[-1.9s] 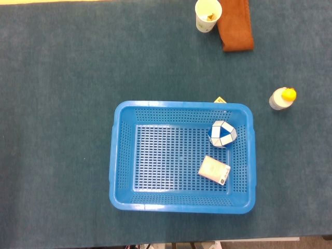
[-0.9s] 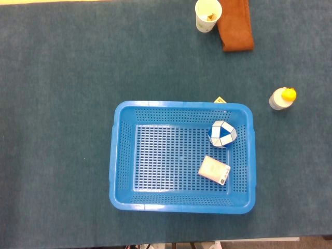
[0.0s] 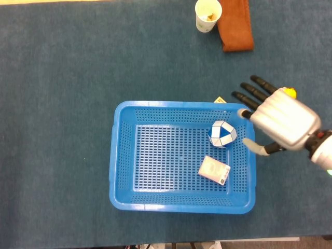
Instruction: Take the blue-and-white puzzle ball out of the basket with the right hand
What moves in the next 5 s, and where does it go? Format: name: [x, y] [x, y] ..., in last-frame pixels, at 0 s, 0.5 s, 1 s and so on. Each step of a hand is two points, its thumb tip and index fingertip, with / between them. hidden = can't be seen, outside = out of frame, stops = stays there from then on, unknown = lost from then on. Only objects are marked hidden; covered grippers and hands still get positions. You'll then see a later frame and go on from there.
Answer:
blue-and-white puzzle ball: [223, 134] [223, 134] [223, 134] [223, 134] [222, 135] hidden [218, 135] [218, 135] hidden [215, 141] [215, 141]
right robot hand: [244, 140]/[240, 115] [225, 151]/[219, 129] [228, 154]/[223, 132] [228, 160]/[222, 137] [225, 159]/[219, 138] [200, 161]/[190, 140] [221, 158]/[215, 136] [218, 158]/[210, 137] [192, 168]/[183, 146] [222, 160]/[213, 137] [234, 159]/[227, 136]

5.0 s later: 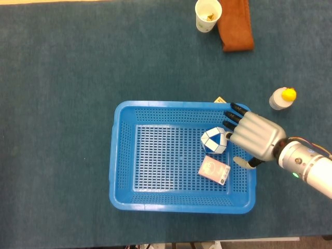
blue-and-white puzzle ball: [215, 141] [212, 142] [176, 143] [164, 148] [164, 148] [164, 148] hidden hidden [198, 109] [228, 90] [251, 80]
right robot hand: [234, 159]/[227, 136] [224, 162]/[216, 141] [193, 167]/[184, 146] [187, 169]/[173, 143] [181, 166]/[153, 146] [173, 163]/[146, 148] [169, 164]/[145, 151] [169, 162]/[148, 151] [192, 136]/[170, 119] [233, 105]/[212, 82] [254, 96]/[236, 71]

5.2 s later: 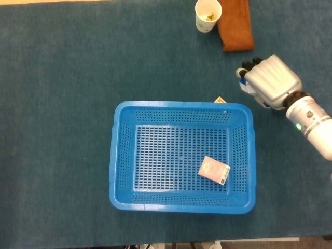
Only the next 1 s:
blue-and-white puzzle ball: [253, 82] [240, 93] [265, 85]
right robot hand: [256, 97]/[238, 73] [255, 94]/[229, 63] [280, 82]/[256, 47]

